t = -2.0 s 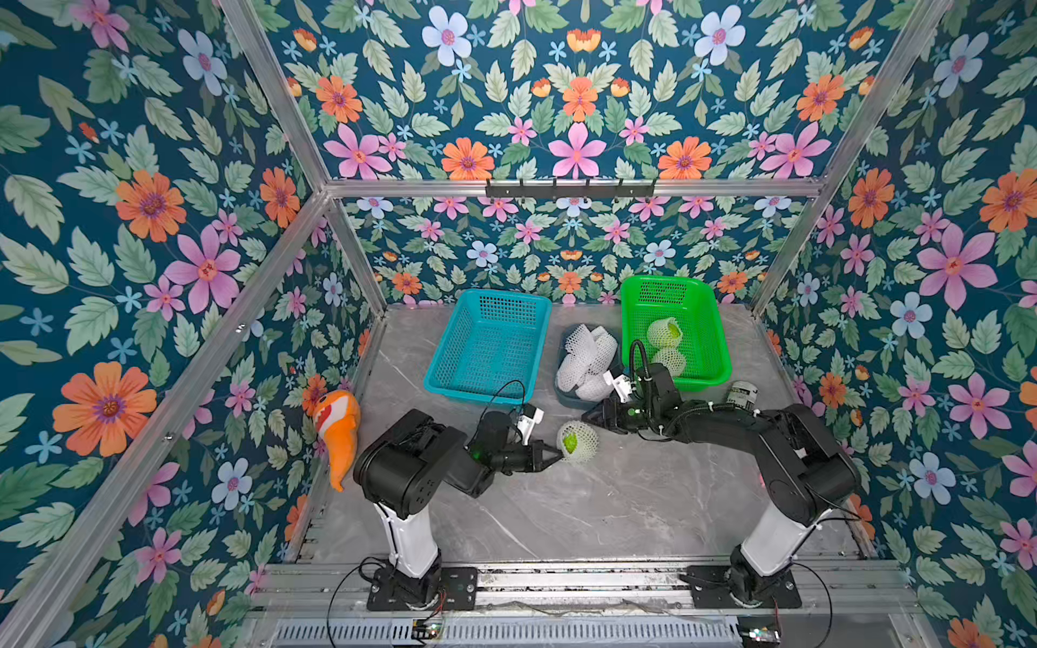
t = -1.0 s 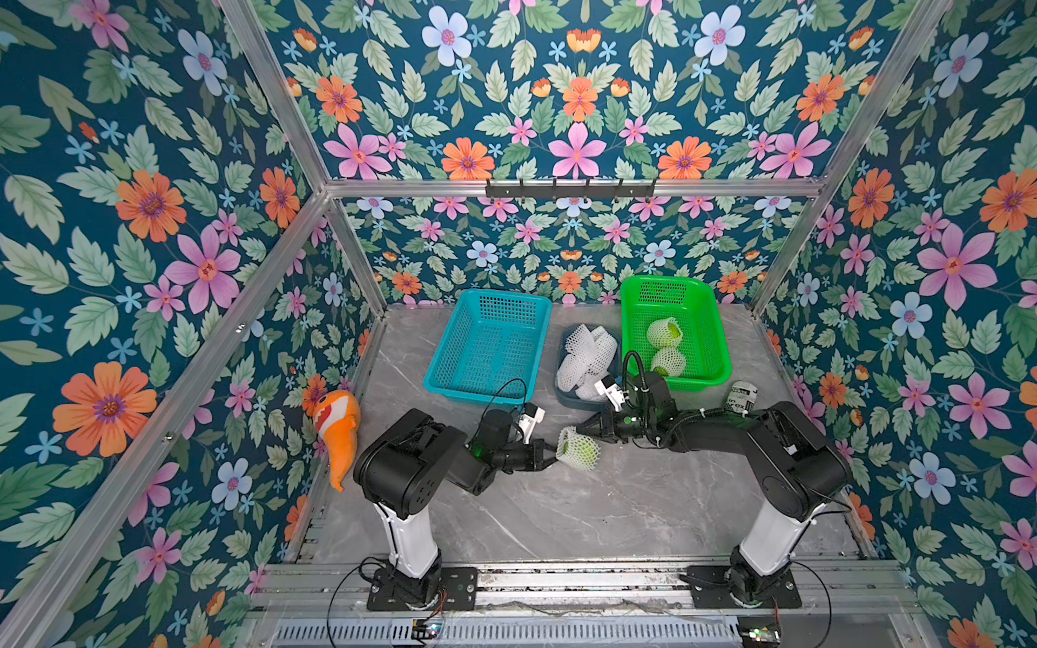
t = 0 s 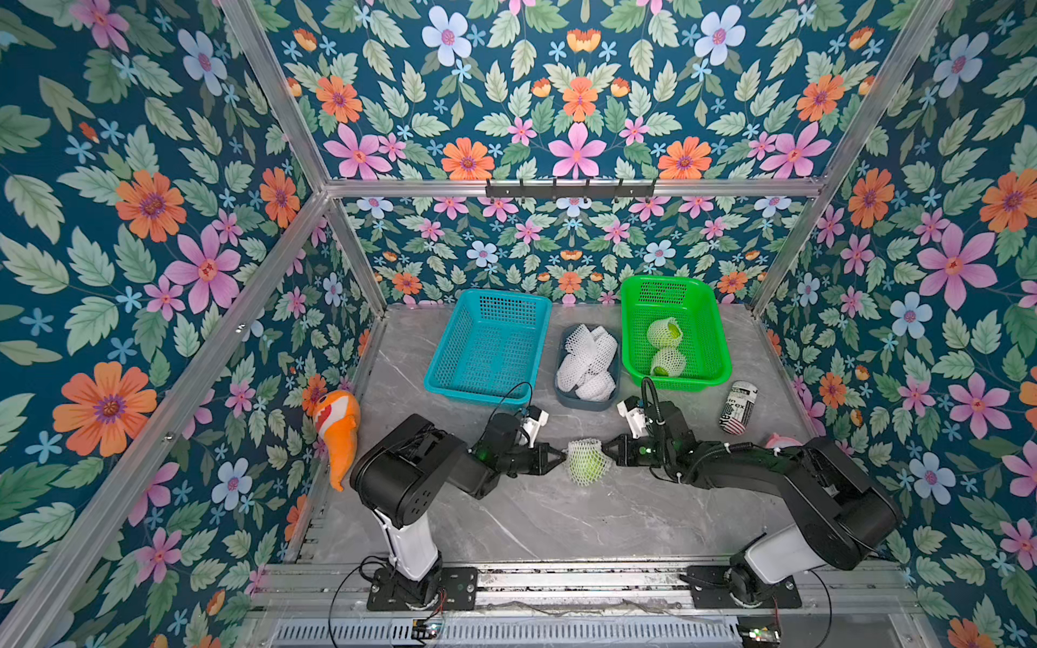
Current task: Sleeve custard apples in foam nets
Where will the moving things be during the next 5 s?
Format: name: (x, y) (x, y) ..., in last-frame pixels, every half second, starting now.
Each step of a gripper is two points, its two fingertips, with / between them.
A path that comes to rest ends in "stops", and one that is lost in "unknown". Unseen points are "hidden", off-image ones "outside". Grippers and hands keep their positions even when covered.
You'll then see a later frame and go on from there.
right gripper: (601, 447)/(604, 454) (599, 452)/(602, 458) (597, 447)/(600, 453) (593, 447)/(597, 454) (590, 454)/(593, 461) (592, 458)/(595, 464) (594, 463)/(597, 468) (595, 464)/(598, 470) (590, 460)/(595, 470) (586, 457)/(596, 475) (569, 459)/(583, 481)

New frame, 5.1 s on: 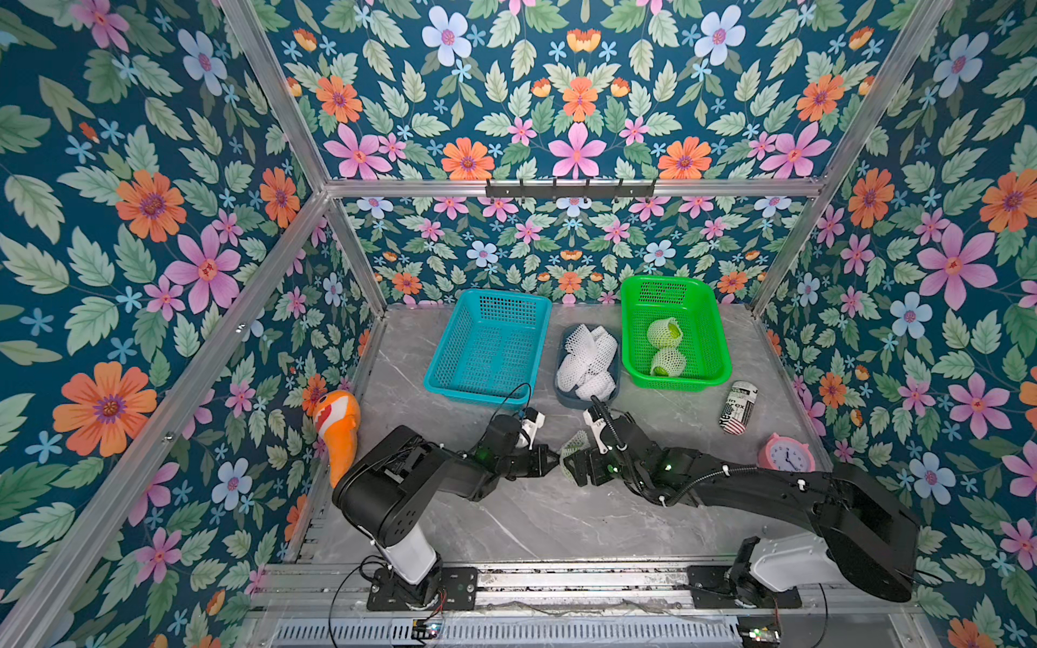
green custard apple in white foam net: (577, 458) (575, 458) (577, 458) (577, 458) (577, 457) (577, 457) (579, 457) (581, 455) (582, 445) (573, 426) (561, 411)
left gripper: (561, 457)/(561, 463) (559, 458)/(559, 465) (561, 458)/(561, 465) (561, 458)/(561, 465) (561, 458)/(561, 465) (561, 458)/(561, 465) (562, 456)/(562, 462) (560, 450)/(560, 457) (546, 430)/(545, 437) (530, 404)/(524, 416) (521, 403)/(515, 417)
right gripper: (565, 460)/(580, 483) (561, 460)/(574, 484) (564, 463)/(577, 489) (563, 463)/(575, 489) (562, 463)/(574, 488) (561, 463)/(572, 488) (563, 464)/(576, 489) (566, 464)/(579, 489) (567, 453)/(583, 476) (564, 424)/(585, 441) (558, 410)/(579, 423)

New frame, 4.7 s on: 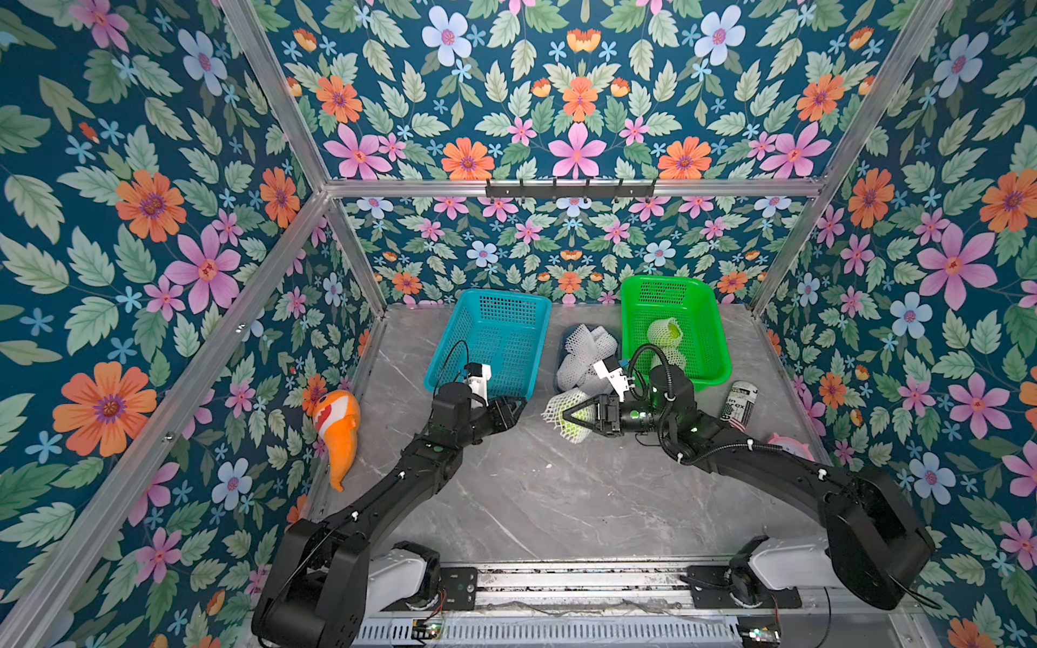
green custard apple in white foam net: (569, 416) (556, 408) (587, 390) (618, 373) (638, 358) (657, 347) (671, 343) (656, 327) (646, 327) (648, 334) (646, 337)
right gripper: (562, 415)/(583, 428) (556, 407)/(577, 420) (581, 396)/(602, 413) (607, 388)/(628, 401) (626, 382)/(650, 369) (647, 355)/(666, 354) (664, 324)/(679, 350) (648, 311)/(668, 347) (638, 311)/(658, 345) (643, 316)/(661, 352) (640, 315)/(658, 354)

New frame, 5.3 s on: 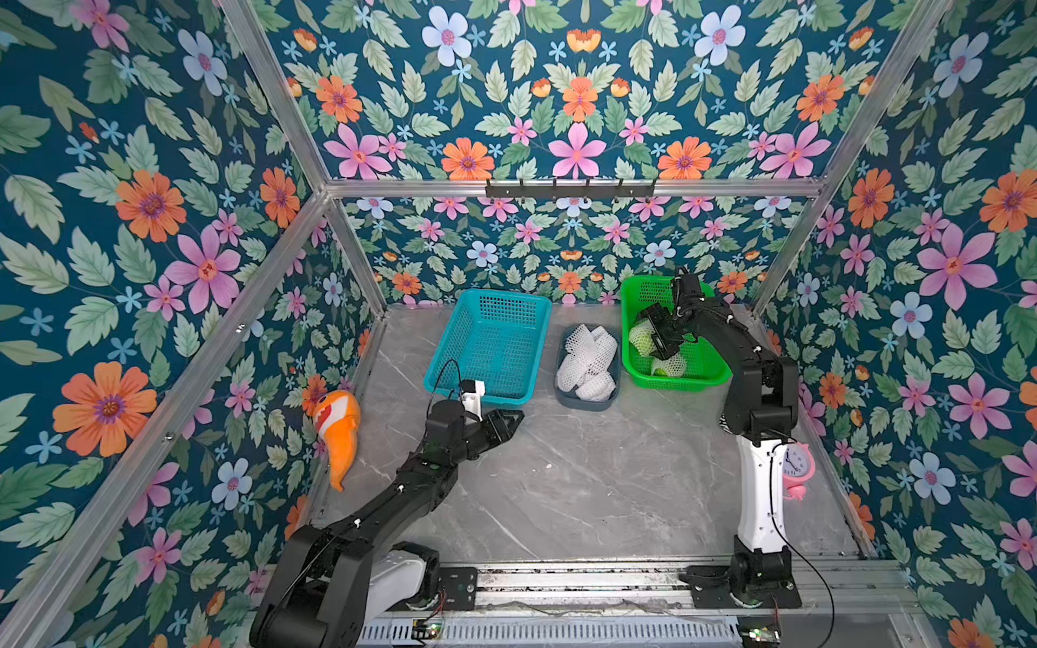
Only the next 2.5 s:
left gripper: (523, 413)/(517, 424) (523, 411)/(517, 423) (523, 402)/(515, 416) (522, 352)/(518, 371) (483, 363)/(484, 384) (391, 397)/(395, 416)
right gripper: (638, 314)/(656, 355) (640, 312)/(661, 355) (646, 308)/(666, 348) (648, 337)/(671, 360) (672, 389)/(674, 415) (693, 397)/(690, 420)

